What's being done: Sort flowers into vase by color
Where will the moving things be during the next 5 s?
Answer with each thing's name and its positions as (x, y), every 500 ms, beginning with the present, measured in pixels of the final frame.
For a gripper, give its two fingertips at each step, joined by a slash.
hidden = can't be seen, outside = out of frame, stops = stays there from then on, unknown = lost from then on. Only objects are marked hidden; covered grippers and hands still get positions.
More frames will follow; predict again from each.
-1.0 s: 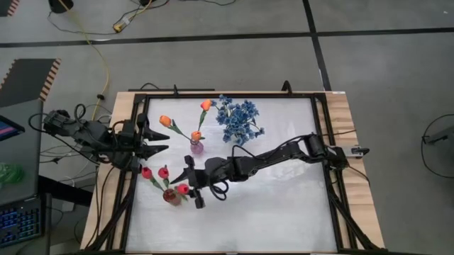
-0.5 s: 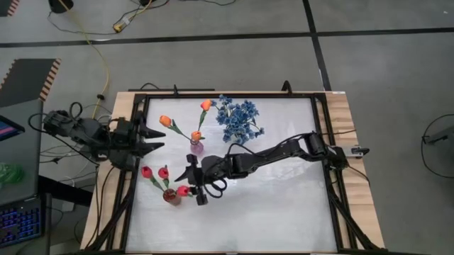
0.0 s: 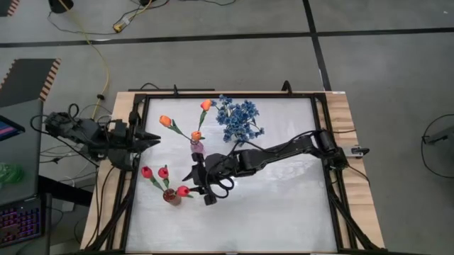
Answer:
robot's left gripper: (161, 139)/(161, 141) (158, 139)/(158, 139) (163, 147)/(163, 147) (173, 152)/(173, 152) (175, 145)/(175, 145) stops
robot's right gripper: (186, 191)/(183, 181) (205, 192)/(202, 183) (224, 191)/(221, 181) (251, 174)/(251, 164) (275, 161)/(275, 151) (282, 145)/(284, 138) stops

